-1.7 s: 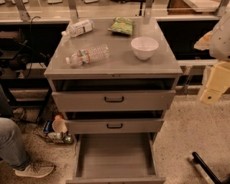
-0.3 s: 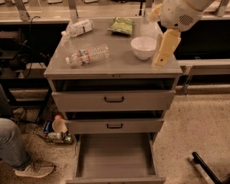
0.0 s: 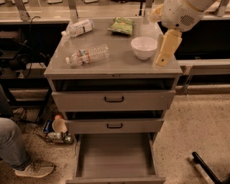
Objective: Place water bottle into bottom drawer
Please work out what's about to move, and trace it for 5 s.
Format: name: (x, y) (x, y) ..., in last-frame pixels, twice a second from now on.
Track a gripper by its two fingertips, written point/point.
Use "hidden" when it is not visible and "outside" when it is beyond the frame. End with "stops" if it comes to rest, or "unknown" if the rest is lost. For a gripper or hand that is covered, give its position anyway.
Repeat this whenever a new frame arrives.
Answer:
clear water bottle with red-edged label: (88, 55) (88, 55) (88, 55) (88, 55) (88, 55) (88, 55) (88, 56) (88, 56) (93, 54) (101, 51) (112, 53)
robot gripper with yellow fingers: (157, 68)/(148, 20) (133, 59)/(126, 15) (115, 55)/(109, 13) (100, 55)/(96, 15) (94, 59)/(90, 21) (92, 64)/(88, 29) (92, 65)/(89, 39) (92, 64)/(89, 49) (95, 61)/(93, 48) (103, 58)/(102, 45) (114, 61)/(113, 47)

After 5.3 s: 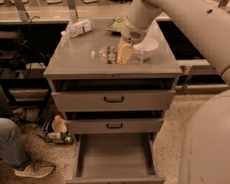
clear water bottle with red-edged label: (119, 56) (119, 63) (123, 82) (120, 94) (117, 104) (110, 122) (107, 128) (110, 134) (115, 143) (116, 147) (117, 148)
robot gripper with yellow fingers: (120, 64)/(119, 49) (121, 71)/(120, 56) (123, 90)/(123, 75) (120, 102)/(121, 87) (118, 111)/(119, 98) (111, 129)/(112, 116) (108, 135)/(109, 123) (110, 141)/(111, 129) (114, 149)/(116, 138) (114, 153)/(117, 142) (115, 154)/(117, 144)

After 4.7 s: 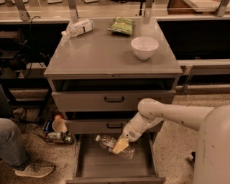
clear water bottle with red-edged label: (116, 147) (117, 148) (118, 149) (117, 150) (116, 152) (116, 153) (115, 154) (115, 155) (115, 157) (114, 158) (114, 158)
robot gripper with yellow fingers: (114, 153)/(116, 142) (115, 154)/(117, 144) (116, 155)/(117, 145) (115, 156)/(117, 146) (114, 157)/(116, 148) (113, 158)/(116, 150) (113, 158)/(115, 151) (113, 159)/(115, 152) (112, 161)/(115, 153) (111, 162)/(114, 155) (110, 164)/(114, 155)

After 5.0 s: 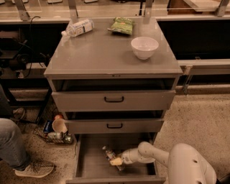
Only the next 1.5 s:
clear water bottle with red-edged label: (114, 158) (113, 164) (112, 167) (112, 170)
robot gripper with yellow fingers: (110, 164)/(114, 155) (111, 166)/(117, 151) (118, 165)/(126, 149) (125, 164)/(134, 147)

